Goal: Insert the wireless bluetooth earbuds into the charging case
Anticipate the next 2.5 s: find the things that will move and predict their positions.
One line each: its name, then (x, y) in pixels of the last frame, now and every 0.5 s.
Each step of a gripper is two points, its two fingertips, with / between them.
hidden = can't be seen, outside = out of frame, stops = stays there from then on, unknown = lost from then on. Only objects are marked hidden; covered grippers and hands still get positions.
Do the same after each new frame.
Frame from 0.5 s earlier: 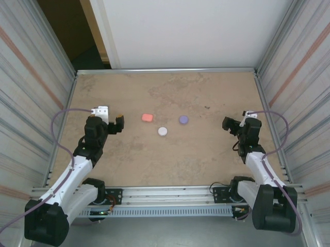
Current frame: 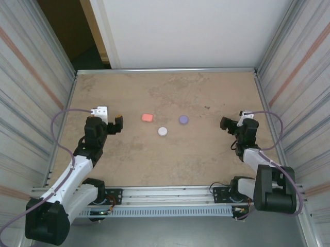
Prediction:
robot's right gripper: (226, 118)/(243, 122) (225, 115)/(242, 118) (224, 114)/(241, 117) (222, 116)/(239, 119) (220, 112)/(237, 114) (220, 112)/(237, 114)

